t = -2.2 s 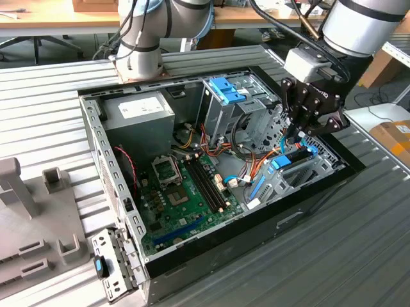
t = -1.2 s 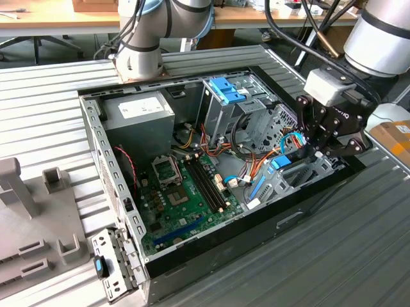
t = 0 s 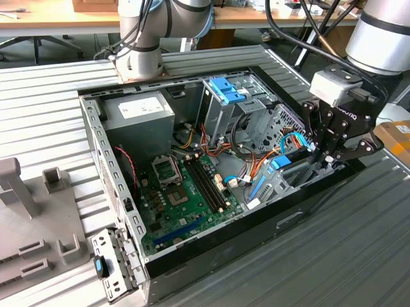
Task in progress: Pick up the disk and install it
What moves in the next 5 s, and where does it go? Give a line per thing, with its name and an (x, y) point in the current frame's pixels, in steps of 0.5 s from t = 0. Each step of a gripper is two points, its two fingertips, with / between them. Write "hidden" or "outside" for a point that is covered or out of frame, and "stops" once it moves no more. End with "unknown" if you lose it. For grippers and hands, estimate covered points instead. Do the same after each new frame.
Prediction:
blue SATA cable: (293, 141) (293, 141) (293, 141) (293, 141) (293, 141) (292, 140) (291, 138) (290, 136) (289, 134) stops
gripper: (317, 160)/(322, 165) (319, 159)/(324, 163) (317, 158)/(322, 162) (317, 158)/(322, 162) (317, 158)/(322, 162) (312, 152)/(316, 157) (304, 144)/(308, 148) (302, 141)/(306, 146) (301, 139)/(305, 144) (300, 136)/(304, 141) (302, 133)/(306, 138)

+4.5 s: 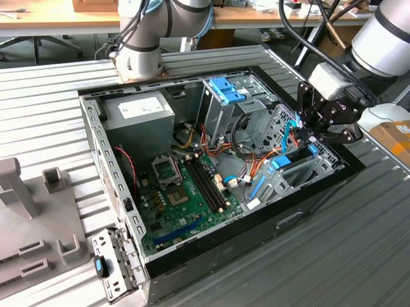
blue SATA cable: (289, 132) (289, 131) (289, 130) (289, 129) (289, 129) (289, 129) (290, 132) (293, 140) stops
gripper: (300, 136)/(304, 141) (302, 133)/(306, 138) (303, 130)/(307, 135) (304, 128)/(307, 133) (302, 130)/(305, 135) (301, 133)/(305, 137) (307, 131)/(310, 136) (306, 132)/(310, 137) (305, 134)/(309, 138) (311, 132)/(315, 137) (316, 128)/(319, 133)

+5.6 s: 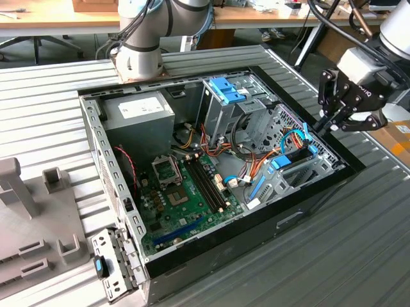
gripper: (321, 126)/(325, 131) (321, 126)/(324, 131) (322, 124)/(326, 129) (322, 125)/(326, 129) (319, 127)/(323, 131) (313, 130)/(317, 135) (313, 130)/(317, 135) (313, 130)/(317, 136) (309, 126)/(322, 140) (307, 127)/(321, 142) (305, 130)/(319, 145)

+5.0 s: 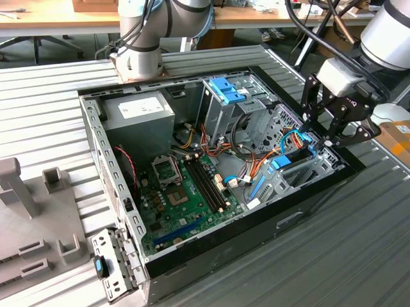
gripper: (305, 130)/(319, 145) (304, 132)/(317, 147) (303, 133)/(316, 148) (303, 133)/(316, 148) (303, 134)/(316, 149) (303, 134)/(315, 149) (302, 134)/(315, 149) (303, 132)/(316, 147) (309, 130)/(323, 146) (314, 134)/(328, 150) (312, 137)/(326, 153)

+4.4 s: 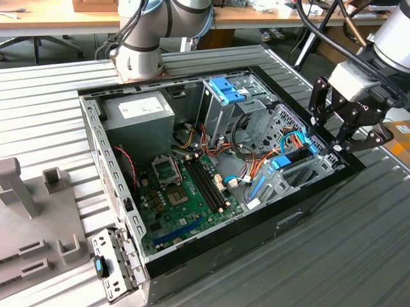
gripper: (313, 134)/(327, 150) (312, 137)/(326, 153) (311, 138)/(324, 154) (308, 140)/(322, 156) (307, 137)/(324, 158) (306, 136)/(325, 158) (310, 142)/(319, 154) (310, 143)/(319, 153) (310, 143)/(319, 153) (314, 147)/(315, 148) (314, 148)/(314, 148)

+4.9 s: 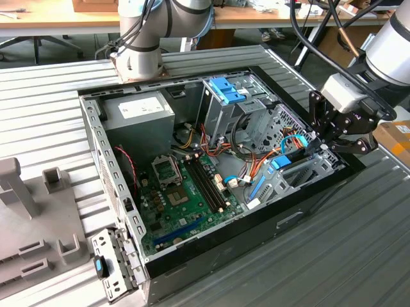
gripper: (314, 148)/(314, 148) (309, 147)/(309, 147) (304, 145)/(304, 145) (301, 143)/(302, 143) (301, 143)/(301, 143) (302, 141)/(302, 142) (302, 139)/(302, 140) (301, 139)/(301, 139) (301, 139)/(302, 139) (302, 139)/(303, 139) (300, 141)/(311, 152)

